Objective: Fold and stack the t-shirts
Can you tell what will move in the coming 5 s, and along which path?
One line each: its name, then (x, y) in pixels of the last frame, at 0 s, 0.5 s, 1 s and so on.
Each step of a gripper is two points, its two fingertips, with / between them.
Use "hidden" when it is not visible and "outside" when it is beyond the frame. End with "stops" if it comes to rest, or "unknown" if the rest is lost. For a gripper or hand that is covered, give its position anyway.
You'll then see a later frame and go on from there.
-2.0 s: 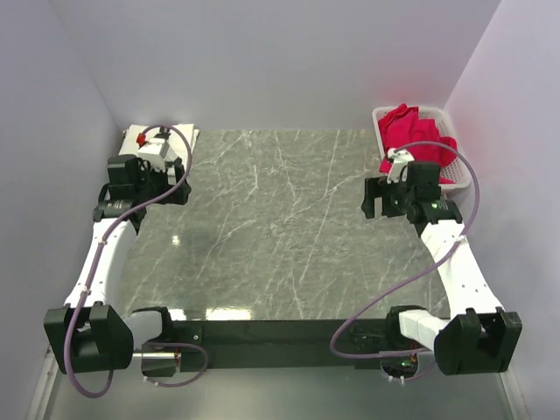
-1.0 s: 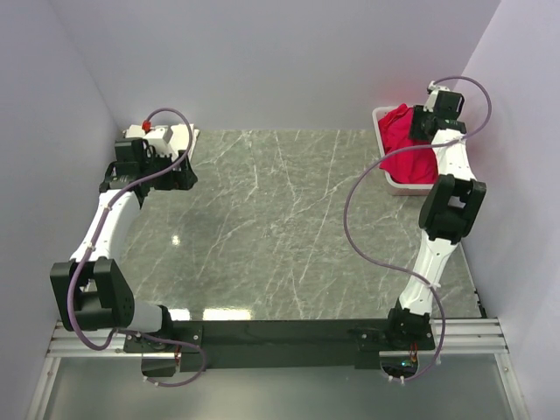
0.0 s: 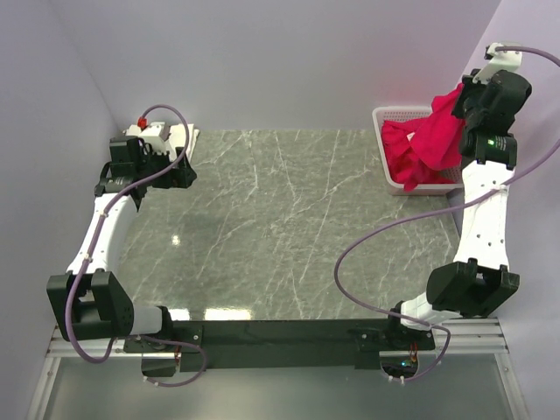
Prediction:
red t-shirt: (429, 140) (431, 112) (328, 156) (268, 246) (268, 248) (268, 248) (266, 242) (264, 242) (264, 242) (262, 238) (254, 218)
robot's left gripper: (169, 173)/(195, 175) (168, 171)/(194, 171) (158, 162)/(183, 160) (167, 184)/(190, 192) (202, 209)/(220, 215) (213, 210)/(213, 210) (187, 197)/(187, 197) (187, 190)/(187, 190) (188, 191)/(188, 191) (187, 189)/(187, 189) (171, 152)/(171, 152)
robot's right gripper: (465, 91)/(465, 91) (461, 46)/(461, 46) (349, 86)/(349, 86) (336, 233)/(351, 221) (327, 235)/(341, 230) (327, 231)/(327, 231) (329, 196)/(340, 192) (325, 235)/(335, 227) (330, 241)/(337, 231) (337, 230)/(337, 230) (361, 174)/(361, 174)

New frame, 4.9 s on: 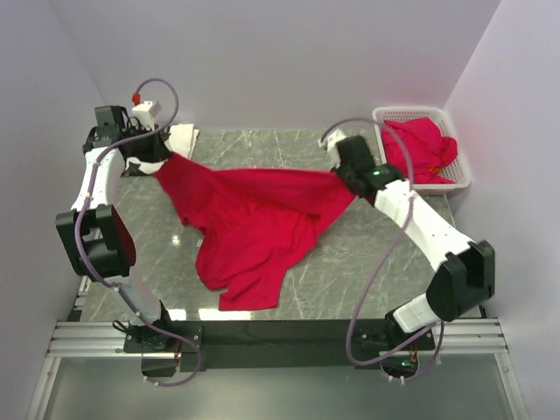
red t-shirt: (253, 222) (261, 188) (269, 190) (272, 198) (278, 207) (282, 208) (282, 209) (282, 209) stops
robot's left gripper: (172, 155)/(172, 155) (137, 112)/(137, 112) (93, 109)/(93, 109) (41, 92)/(41, 92) (188, 115)/(188, 115) (204, 113)/(225, 125) (183, 152)/(194, 153) (207, 193)/(213, 192) (184, 192)/(186, 191) (201, 187)/(205, 187) (217, 195)/(220, 194)
robot's right gripper: (359, 179)/(359, 179) (388, 137)/(388, 137) (446, 124)/(446, 124) (453, 114)/(453, 114) (368, 163)/(368, 163) (351, 152)/(366, 143) (346, 215)/(351, 213) (345, 235)/(347, 234) (355, 232)/(355, 232) (360, 229)/(360, 229) (361, 229)/(361, 229)

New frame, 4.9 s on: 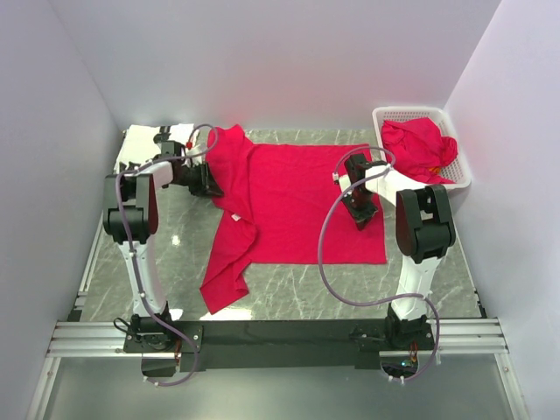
red t-shirt: (289, 208) (273, 208) (272, 209) (270, 210) (268, 211) (268, 211) (268, 211) (268, 213) (268, 214) (271, 228) (269, 230)
robot's left gripper: (220, 195)/(222, 194) (180, 181)/(187, 180) (180, 187)/(189, 188) (182, 221)/(187, 221) (175, 203)/(183, 208) (209, 269)/(211, 277) (211, 280)/(211, 289) (201, 247)/(203, 256) (192, 237)/(197, 244) (187, 267)/(190, 275) (191, 214)/(199, 221)
robot's right gripper: (361, 229)/(361, 229) (363, 228)/(363, 228) (354, 222)/(355, 222) (355, 234)/(355, 234) (353, 231)/(354, 231) (357, 239)/(357, 239) (361, 243)/(361, 243) (361, 237)/(361, 237) (360, 244)/(360, 244) (357, 262)/(360, 260) (346, 228)/(350, 226)

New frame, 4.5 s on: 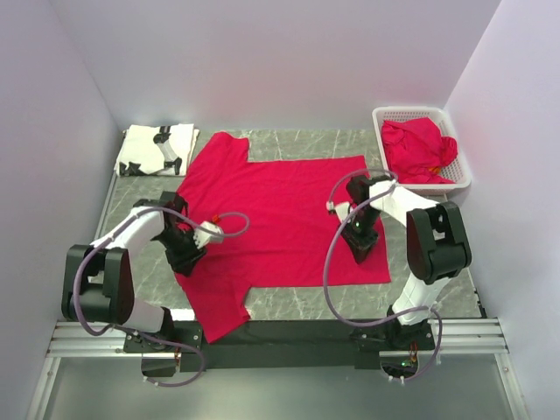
robot's left gripper: (187, 267)/(190, 275) (191, 214)/(199, 221) (188, 232)/(195, 237) (186, 185)/(196, 192) (191, 180)/(201, 186) (191, 183)/(201, 188) (190, 180)/(201, 185) (181, 159)/(191, 161) (193, 158)/(202, 161) (199, 154)/(208, 157) (215, 150)/(222, 154)
robot's right gripper: (357, 262)/(360, 260) (346, 228)/(350, 226) (345, 251)/(348, 250) (349, 189)/(356, 187) (353, 181)/(362, 179) (358, 165)/(369, 164) (360, 172)/(364, 173) stops

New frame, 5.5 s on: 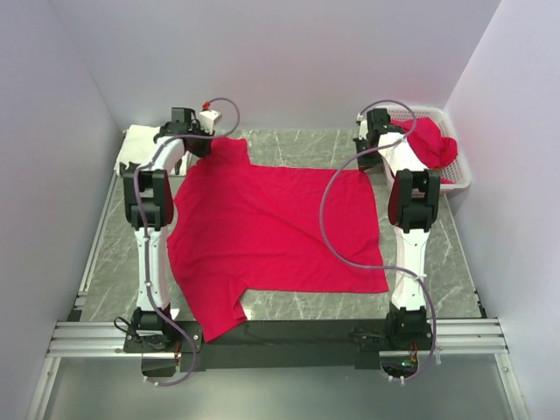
red t-shirt: (265, 231) (266, 225) (266, 229) (266, 237) (266, 242) stops
robot's left gripper: (211, 152)/(211, 152) (200, 137)/(200, 137) (198, 155)/(198, 155) (193, 167)/(193, 167) (193, 208)/(195, 210) (184, 180)/(193, 187) (188, 187)/(197, 193) (188, 190)/(198, 197) (189, 196)/(198, 203) (189, 193)/(198, 199) (192, 181)/(200, 187)
robot's right gripper: (361, 169)/(361, 169) (364, 152)/(364, 152) (362, 162)/(362, 162) (365, 170)/(365, 170) (361, 191)/(364, 189) (359, 188)/(365, 184) (348, 200)/(352, 197) (357, 218)/(362, 213) (364, 212)/(369, 206) (369, 203)/(370, 202) (365, 197)/(366, 195)

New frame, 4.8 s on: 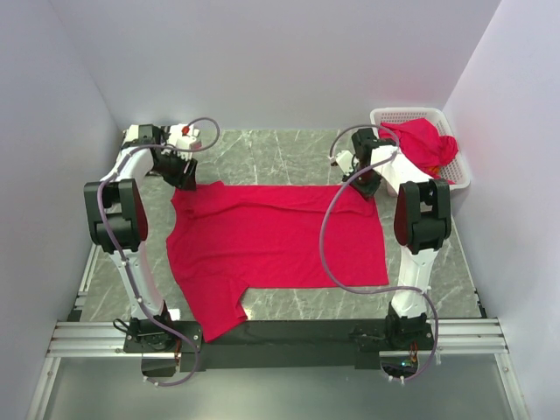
robot's left gripper: (188, 183)/(197, 189) (197, 188)/(206, 194) (203, 194)/(204, 195) (215, 229)/(216, 233) (210, 214)/(214, 224) (196, 201)/(205, 206) (187, 225)/(196, 228) (187, 237)/(195, 236) (188, 240)/(196, 238) (189, 244)/(197, 241) (189, 245)/(195, 243)
robot's right gripper: (367, 200)/(368, 199) (363, 197)/(365, 195) (364, 197)/(365, 195) (364, 197)/(365, 195) (363, 197)/(364, 196) (358, 207)/(361, 205) (349, 217)/(352, 214) (259, 222)/(263, 221) (241, 235)/(248, 235) (237, 238)/(242, 239) (239, 239)/(239, 239)

